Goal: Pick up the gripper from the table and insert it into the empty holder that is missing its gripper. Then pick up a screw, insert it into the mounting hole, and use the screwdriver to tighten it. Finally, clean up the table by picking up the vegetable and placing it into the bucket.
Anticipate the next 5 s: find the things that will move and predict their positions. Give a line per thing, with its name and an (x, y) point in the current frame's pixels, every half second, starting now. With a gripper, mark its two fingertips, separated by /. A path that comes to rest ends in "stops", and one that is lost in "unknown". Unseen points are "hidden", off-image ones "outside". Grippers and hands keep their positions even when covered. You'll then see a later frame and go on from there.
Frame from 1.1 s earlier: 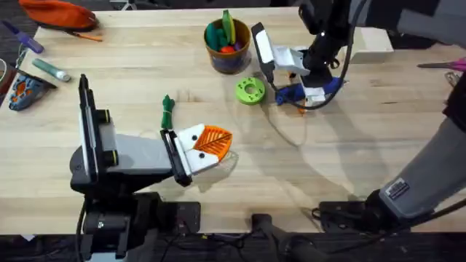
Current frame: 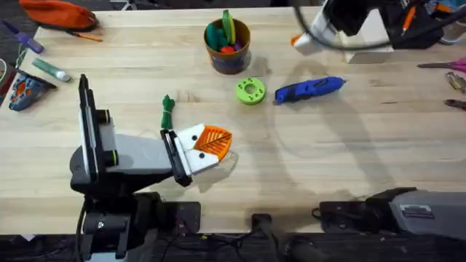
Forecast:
left gripper: (232, 133)/(232, 135) (232, 133)/(232, 135) (233, 136)/(234, 138) (233, 136)/(234, 138) (232, 135)/(235, 142) (221, 115)/(241, 154) (198, 99)/(228, 130) (158, 81)/(202, 96) (138, 85)/(183, 86) (139, 103)/(180, 104) (146, 115)/(183, 115)
right gripper: (292, 42)/(315, 18) (311, 32)/(341, 17) (304, 67)/(333, 52) (291, 80)/(318, 62) stops

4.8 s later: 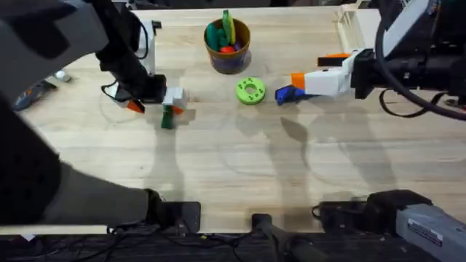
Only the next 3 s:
green bundled toy vegetable: (167, 112) (167, 112) (164, 112) (162, 99) (181, 13) (213, 31) (222, 39)
left gripper: (143, 113)/(181, 113) (151, 117)/(182, 117) (160, 114)/(168, 116) (158, 100)/(166, 103) (175, 12)/(184, 14) (209, 30)/(218, 33) (217, 39)/(231, 43)

